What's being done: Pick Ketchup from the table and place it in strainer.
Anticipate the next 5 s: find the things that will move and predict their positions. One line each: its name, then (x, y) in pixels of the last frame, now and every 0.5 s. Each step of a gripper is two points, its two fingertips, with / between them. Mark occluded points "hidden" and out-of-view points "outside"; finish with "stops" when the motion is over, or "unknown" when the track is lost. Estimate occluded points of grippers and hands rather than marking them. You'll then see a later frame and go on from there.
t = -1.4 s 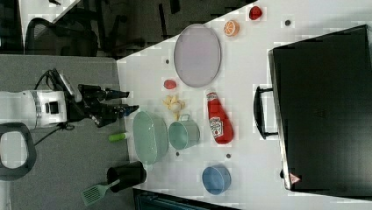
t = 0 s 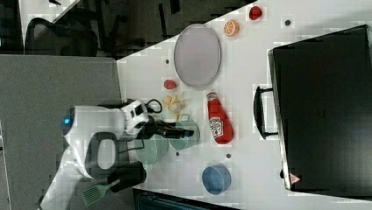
red ketchup bottle: (219, 120) (219, 120) (219, 119) (218, 118) (216, 116) (195, 120) (166, 127) (136, 133) (132, 139) (141, 143) (145, 142)
black robot gripper: (177, 125)/(194, 133) (188, 122)/(205, 125) (199, 121)/(215, 122) (209, 122)/(224, 122) (212, 121)/(224, 122) (191, 126)/(203, 126) (162, 133)/(174, 133) (132, 140)/(144, 140) (128, 146)/(139, 145) (133, 148)/(144, 149) (120, 142)/(132, 148)

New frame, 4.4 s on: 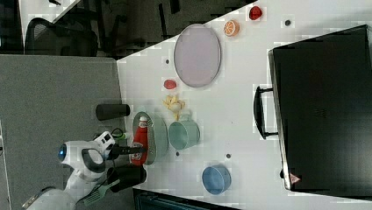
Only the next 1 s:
red ketchup bottle: (140, 143) (144, 143) (149, 142)
black robot gripper: (136, 149)/(146, 150) (123, 144)/(134, 148) (110, 138)/(122, 147)

